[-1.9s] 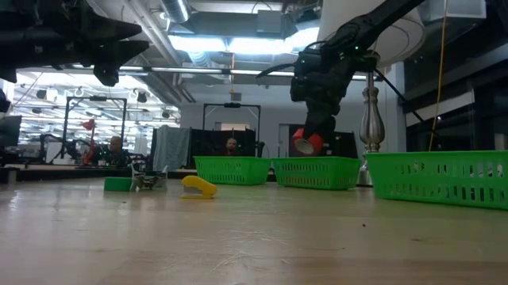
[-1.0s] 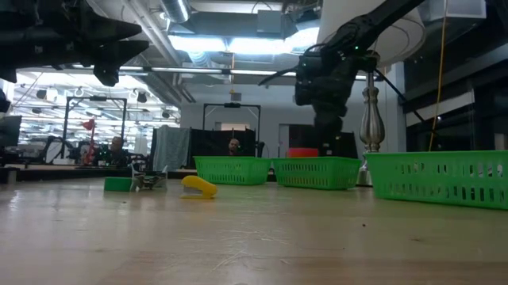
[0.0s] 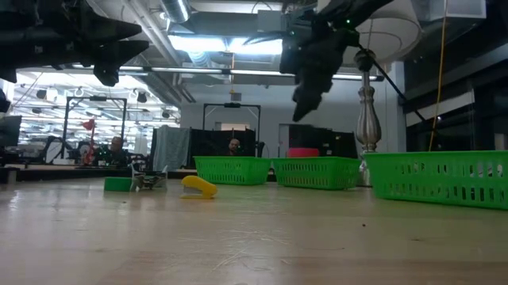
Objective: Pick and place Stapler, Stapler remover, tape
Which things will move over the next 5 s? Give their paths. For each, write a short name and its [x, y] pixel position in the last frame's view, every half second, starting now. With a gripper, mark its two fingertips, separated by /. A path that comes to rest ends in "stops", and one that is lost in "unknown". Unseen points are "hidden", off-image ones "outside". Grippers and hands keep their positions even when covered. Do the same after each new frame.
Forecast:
yellow stapler: [198, 188] [198, 188] [198, 188] [198, 188] [198, 188] [198, 188] [198, 188] [199, 182] [201, 168] [215, 128] [231, 132]
robot's right gripper: [298, 114]/[295, 122] [262, 98]/[259, 103] [221, 87]/[221, 93] [205, 109]/[206, 116] [178, 127]/[184, 132] [175, 144]/[184, 146] [187, 167]/[193, 166] [188, 197]/[194, 192] [192, 186]/[195, 186] [202, 122]/[205, 124] [225, 127]/[227, 127]

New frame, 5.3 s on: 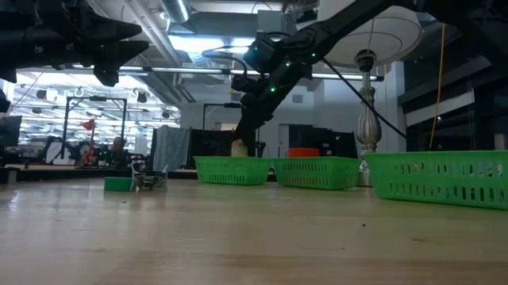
robot's right gripper: [233, 139]/[235, 139] [235, 141]/[239, 140] [230, 137]/[234, 135] [216, 131]/[221, 128] [192, 120]/[199, 119] [175, 106]/[184, 110] [168, 98]/[181, 107] [157, 136]/[171, 140] [157, 162]/[177, 168] [162, 164]/[174, 168] [158, 175]/[169, 178]

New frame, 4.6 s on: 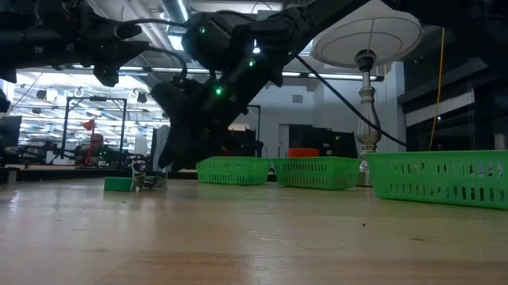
grey staple remover: [149, 180] [158, 181] [176, 175] [235, 139] [295, 102] hidden hidden hidden hidden hidden hidden
robot's right gripper: [161, 166]/[173, 170] [160, 176]/[167, 178] [171, 176]/[171, 176] [189, 113]/[189, 113] [268, 94]/[268, 94] [382, 111]/[381, 112] [435, 123]/[431, 126] [423, 103]/[406, 114] [406, 53]/[392, 68] [407, 50]/[392, 65] [417, 42]/[400, 51]

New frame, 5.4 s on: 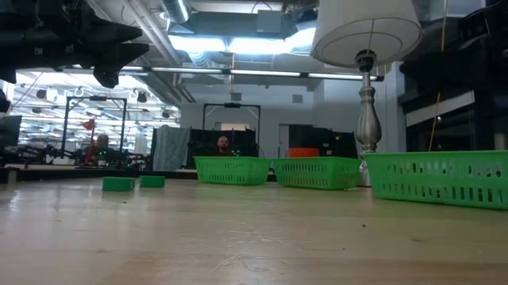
robot's left gripper: [147, 47]/[140, 35] [147, 47]/[140, 35] [147, 47]/[140, 35] [146, 47]/[139, 25] [148, 55]/[143, 34] [152, 55]/[149, 43] [146, 35]/[136, 24] outside [43, 35]/outside outside outside

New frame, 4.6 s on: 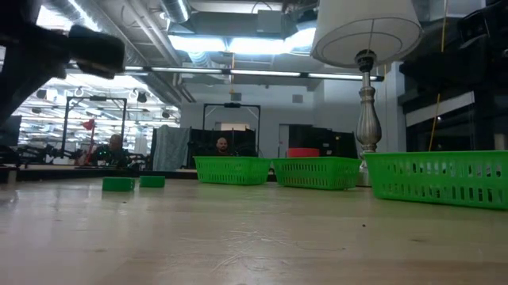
blue stapler: hidden hidden hidden [79, 48] [175, 29] [237, 46] [235, 93] [233, 141] hidden hidden hidden
robot's left gripper: outside outside outside [9, 101]/outside [209, 16]/[205, 6] [249, 40]/[251, 36] [239, 82]/[242, 81] [235, 139]/[238, 138] [222, 151]/[228, 148] [215, 117]/[220, 113] [179, 92]/[181, 89]

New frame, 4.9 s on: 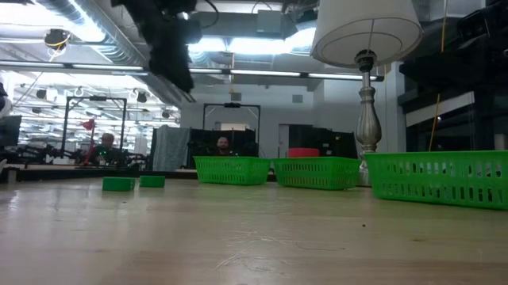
small green box: [152, 181] [152, 181] [152, 181] [152, 181] [152, 181] [151, 182] [149, 182] [183, 162] [225, 137] [243, 124] [233, 131]
robot's left gripper: [188, 93]/[190, 89] [164, 96]/[167, 92] [157, 96]/[163, 91] [155, 125]/[160, 123] [149, 159]/[150, 162] [151, 182]/[150, 187] [150, 186]/[150, 187] [162, 173]/[163, 174] [228, 137]/[231, 135] [243, 125]/[247, 123] [231, 129]/[239, 125]

